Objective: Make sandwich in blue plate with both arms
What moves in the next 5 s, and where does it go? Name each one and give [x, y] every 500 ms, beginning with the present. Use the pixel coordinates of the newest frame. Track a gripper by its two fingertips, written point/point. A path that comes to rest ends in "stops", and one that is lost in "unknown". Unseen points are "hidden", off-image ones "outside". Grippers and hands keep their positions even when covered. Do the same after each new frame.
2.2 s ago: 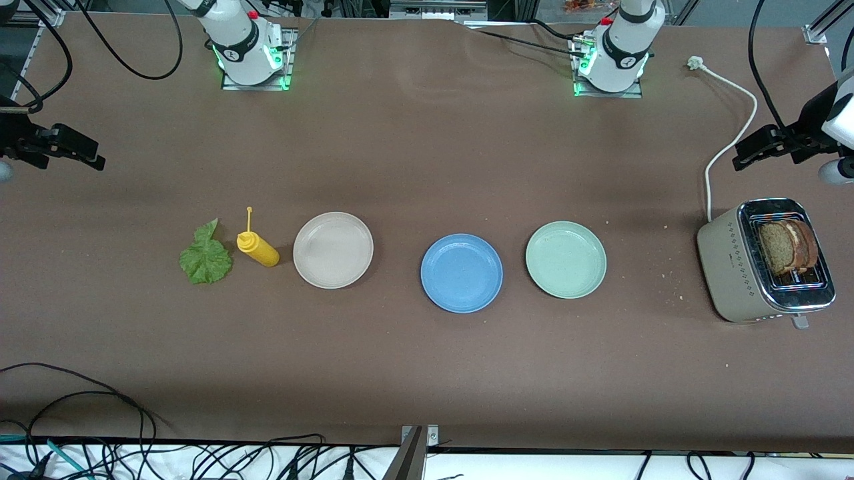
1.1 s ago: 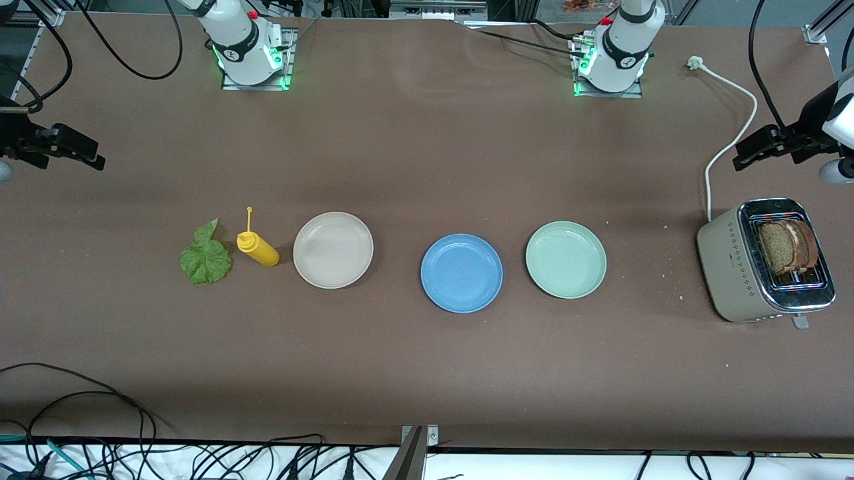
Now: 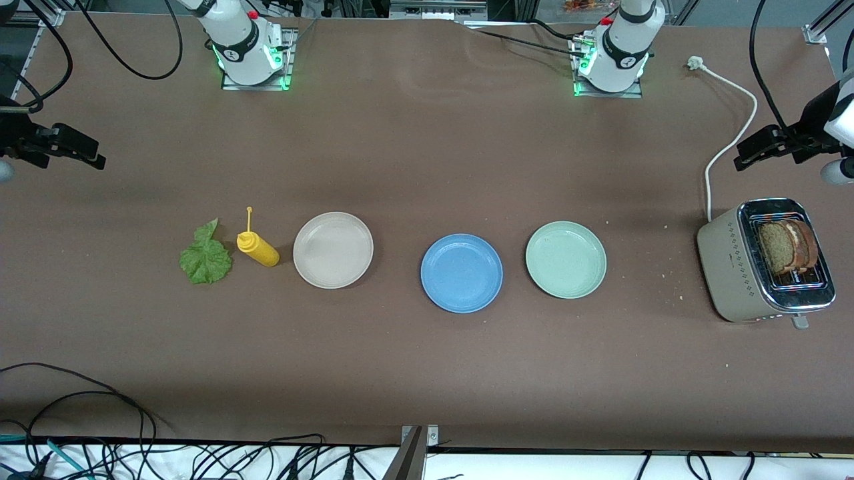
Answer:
robot's left gripper: [738, 165]/[792, 159] [738, 165]/[792, 159] [738, 165]/[792, 159] [738, 165]/[792, 159] [738, 165]/[792, 159] [737, 167]/[791, 160] [738, 197]/[791, 190] [772, 246]/[821, 240] [761, 260]/[807, 254] [761, 257]/[805, 251] [760, 253]/[804, 246]

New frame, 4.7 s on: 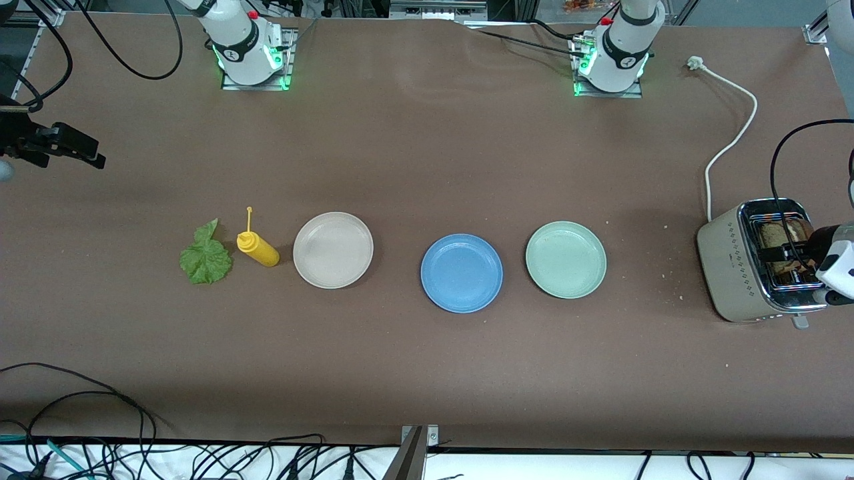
brown bread slice: [779, 249] [778, 248] [777, 246] [787, 237] [795, 228] [772, 228] [673, 242] [561, 258] [498, 278] [478, 274] [458, 270]
robot's left gripper: [761, 254]/[805, 248] [760, 251]/[800, 246] [772, 243]/[780, 243] [790, 229]/[796, 228] [831, 200]/[837, 200] [800, 209]/[805, 209] [693, 227]/[697, 227] [561, 245]/[564, 245] [502, 266]/[504, 265] [461, 251]/[464, 251] [457, 256]/[460, 256]

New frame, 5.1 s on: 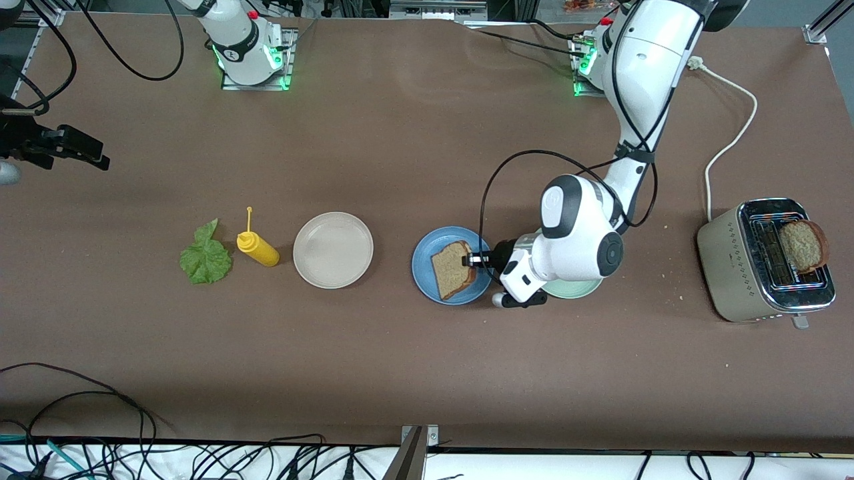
green lettuce leaf: [205, 257] [205, 257] [205, 257] [205, 257] [205, 257] [205, 257] [205, 257] [205, 257] [205, 257] [199, 261] [187, 266]
robot's left gripper: [462, 259]/[465, 259] [468, 263]/[471, 263] [468, 263]/[471, 263] [493, 277]/[516, 281] [558, 273]/[586, 284] [619, 266]/[653, 279] [683, 240]/[732, 257] [718, 205]/[777, 216] [716, 193]/[771, 195] [724, 180]/[779, 179] [709, 169]/[763, 168]
robot's right gripper: [53, 164]/[105, 165] [67, 169]/[118, 169] [82, 173]/[133, 171] [91, 177]/[141, 174] [94, 179]/[144, 177] [116, 196]/[162, 190] [148, 231]/[187, 221] [174, 246]/[209, 235] [186, 253]/[218, 240] [195, 253]/[208, 247] [191, 255]/[197, 253]

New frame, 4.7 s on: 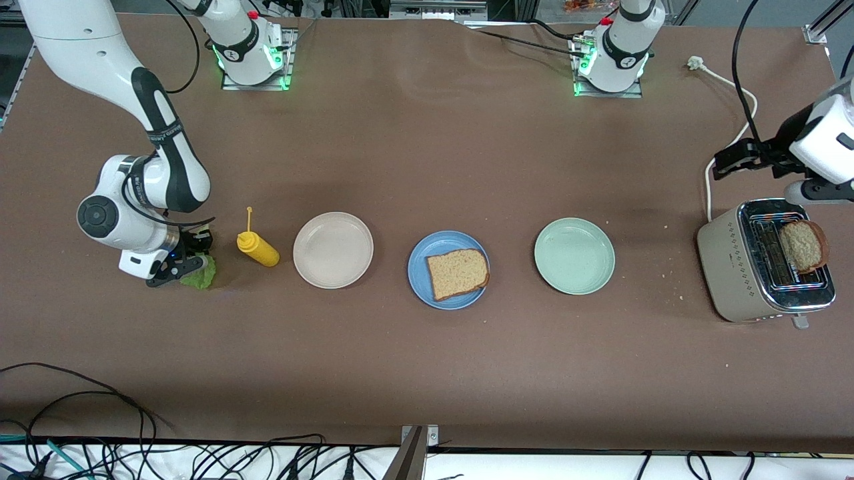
green lettuce leaf: [196, 264] [182, 266] [220, 261] [344, 257] [429, 268] [453, 276] stops
robot's left gripper: [717, 174]/[772, 173] [711, 169]/[766, 167] [739, 168]/[795, 163] stops
robot's right gripper: [198, 253]/[203, 251] [182, 252]/[186, 250] [219, 238]/[223, 236] [345, 233]/[349, 230] [421, 260]/[425, 257] [436, 275]/[449, 264] [413, 269]/[443, 245] [317, 257]/[354, 233] [209, 235]/[249, 211] [183, 245]/[208, 213] [200, 259]/[212, 222]

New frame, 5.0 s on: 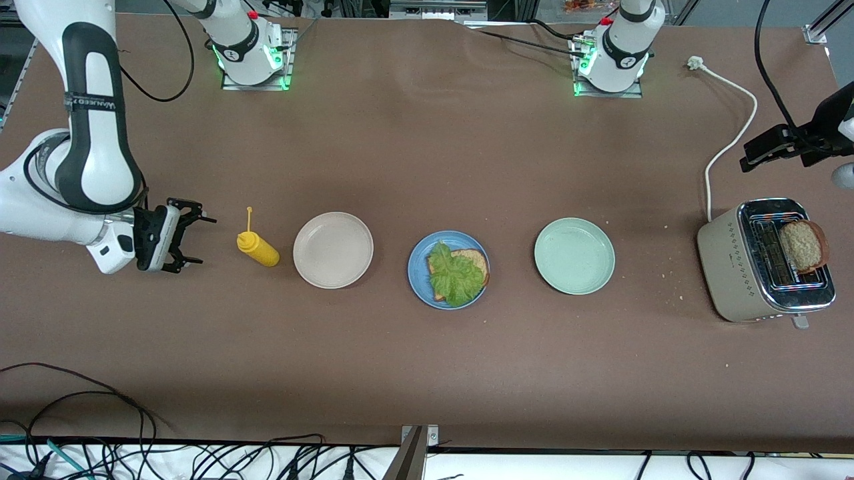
yellow mustard bottle: [258, 247] [258, 247] [258, 247] [258, 245] [261, 248] [269, 254] [294, 260] [325, 256] [346, 244] stops
robot's right gripper: [199, 259]/[212, 222] [224, 261]/[229, 224] [247, 260]/[249, 223] [260, 257]/[261, 229] [260, 257]/[261, 239] [273, 264]/[274, 245] [290, 268]/[292, 252] [324, 265]/[327, 249] [350, 253]/[350, 239] [368, 248]/[365, 236] [342, 260]/[343, 246]

